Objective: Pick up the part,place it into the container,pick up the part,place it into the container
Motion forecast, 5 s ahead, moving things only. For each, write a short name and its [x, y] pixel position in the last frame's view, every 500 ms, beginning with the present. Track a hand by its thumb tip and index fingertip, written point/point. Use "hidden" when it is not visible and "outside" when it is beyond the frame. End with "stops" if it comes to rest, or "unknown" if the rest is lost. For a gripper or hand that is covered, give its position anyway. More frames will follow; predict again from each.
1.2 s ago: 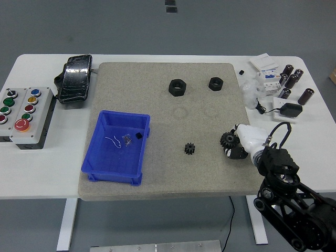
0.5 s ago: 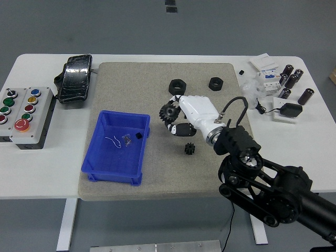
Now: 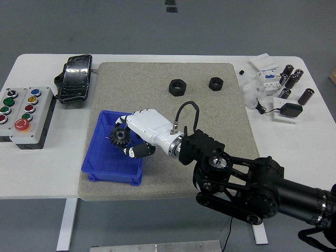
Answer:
large black gear: [120, 137] [105, 155] [93, 166] stops
small black gear: hidden hidden [190, 149] [190, 149] [190, 148] [175, 134] [139, 136] [119, 140] [113, 134] stops
blue plastic bin: [117, 148] [115, 148] [111, 150] stops
white and black robot hand: [121, 147]/[116, 126] [116, 161]/[112, 131] [134, 148]/[137, 113] [164, 143]/[169, 117] [186, 152]/[186, 140] [171, 138]/[170, 128] [137, 140]/[131, 128] [137, 135]/[133, 119] [163, 114]/[165, 95] [201, 110]/[205, 99] [223, 109]/[224, 102]

